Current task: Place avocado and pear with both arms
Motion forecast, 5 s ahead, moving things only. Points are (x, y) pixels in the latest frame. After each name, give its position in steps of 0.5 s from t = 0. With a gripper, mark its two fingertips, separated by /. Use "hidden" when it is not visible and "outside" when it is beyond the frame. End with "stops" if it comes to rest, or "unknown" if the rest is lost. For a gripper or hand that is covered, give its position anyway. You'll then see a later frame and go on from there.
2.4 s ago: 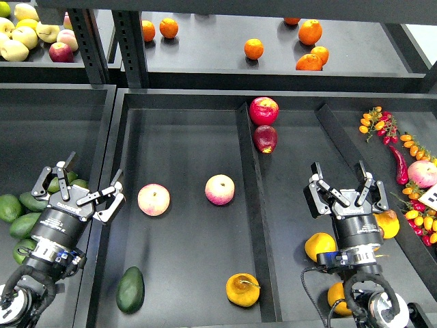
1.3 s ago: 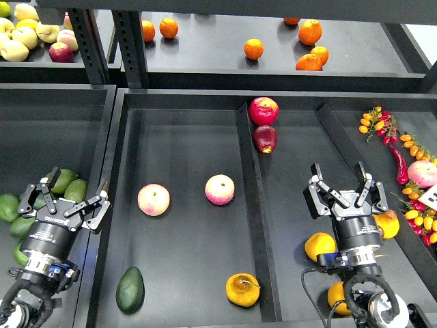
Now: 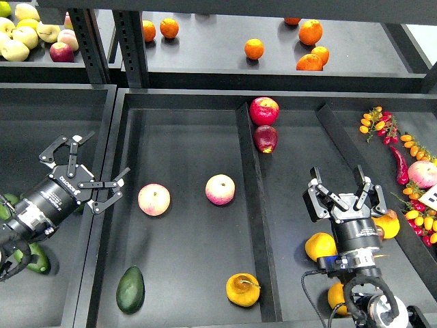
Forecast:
robot's left gripper: (96, 139)/(128, 171) (148, 167)/(144, 208) (176, 185)/(152, 217) (179, 192)/(152, 220) (179, 192)/(152, 220) (164, 252)/(126, 264) (158, 263)/(119, 269) (147, 258)/(109, 262) (134, 261)/(96, 264) (132, 271)/(94, 274) (140, 277)/(102, 281)

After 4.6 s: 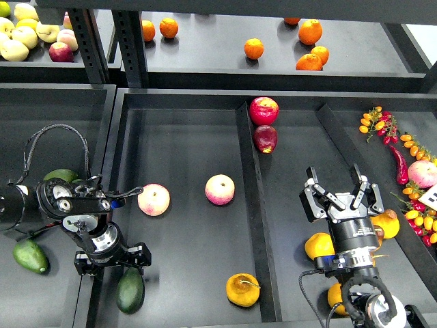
dark green avocado: (130, 290) (130, 290) (130, 290) (130, 290) (139, 289) (125, 227) (55, 224) (18, 252) (23, 268) (28, 284) (32, 291)
robot's left gripper: (133, 272)/(95, 276) (141, 278)/(103, 282) (143, 285)/(106, 289) (138, 286)/(115, 289) (141, 280)/(132, 282) (121, 219)/(111, 222) (58, 216)/(46, 220) (16, 248)/(3, 254) (16, 276)/(2, 284) (28, 284)/(13, 293) (37, 287)/(14, 300)
robot's right gripper: (349, 171)/(311, 172) (348, 172)/(310, 172) (348, 172)/(310, 172) (348, 173)/(310, 173) (348, 173)/(310, 173) (345, 173)/(307, 174) (344, 155)/(306, 157) (310, 103)/(272, 110) (304, 94)/(265, 102) (304, 86)/(264, 95) (304, 87)/(264, 95)

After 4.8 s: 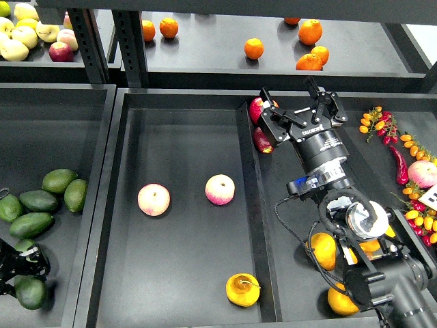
dark green avocado: (31, 290) (33, 294) (35, 296) (33, 298) stops
robot's left gripper: (33, 285)/(15, 296) (37, 288)/(10, 302) (38, 284)/outside (19, 230)/outside (27, 152)/(17, 191) outside/(6, 149) (2, 114)/(36, 141) (36, 153)/(70, 167) (67, 159)/(99, 167) (96, 131)/(127, 148) (117, 122)/(149, 144)
robot's right gripper: (304, 86)/(264, 95) (304, 88)/(265, 96) (302, 90)/(262, 99) (287, 103)/(249, 114) (279, 116)/(243, 134) (277, 143)/(247, 169) (275, 167)/(257, 204) (275, 195)/(273, 236) (269, 238)/(275, 279) (261, 255)/(272, 295) (260, 263)/(272, 303)

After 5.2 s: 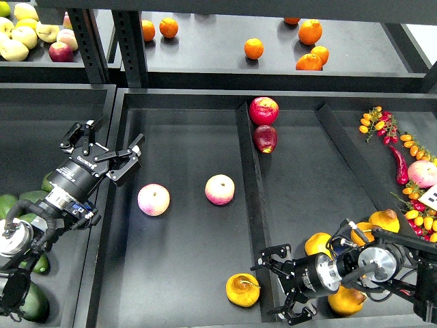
yellow pear: (243, 290) (243, 290) (243, 290) (243, 290) (240, 287) (233, 286) (222, 275) (222, 257) (221, 250) (294, 271) (302, 274)
robot's left gripper: (115, 116)/(149, 138) (120, 129)/(155, 152) (124, 133)/(159, 155) (123, 133)/(158, 155) (122, 133)/(158, 156) (117, 136)/(153, 158) (116, 138)/(152, 159) (119, 140)/(154, 161) (120, 142)/(155, 163) (123, 146)/(157, 167) (130, 156)/(163, 177)
robot's right gripper: (259, 263)/(272, 302) (254, 259)/(265, 297) (249, 261)/(260, 298) (246, 259)/(256, 296) (241, 263)/(249, 293) (236, 276)/(239, 292) (219, 257)/(220, 269) (269, 224)/(269, 237) (292, 249)/(291, 263) (301, 262)/(301, 278) (308, 261)/(309, 282)

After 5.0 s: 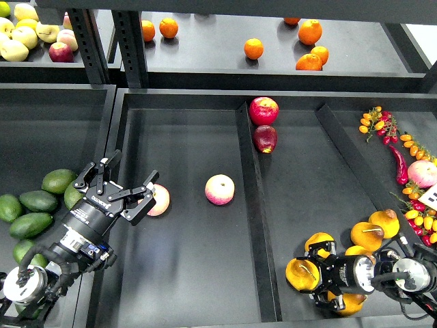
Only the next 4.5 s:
robot's left gripper: (130, 156)/(163, 177) (131, 157)/(164, 179) (130, 161)/(163, 182) (124, 161)/(158, 182) (99, 137)/(135, 156) (63, 103)/(105, 117) (69, 127)/(109, 138) (78, 158)/(116, 169) (75, 191)/(113, 201) (81, 157)/(121, 171)
robot's right gripper: (308, 261)/(309, 282) (308, 251)/(309, 283) (306, 243)/(306, 279) (267, 179)/(253, 211) (270, 132)/(242, 155) (333, 116)/(298, 129) (330, 146)/(295, 161) (337, 174)/(301, 183) (319, 206)/(284, 217) (319, 171)/(283, 181)

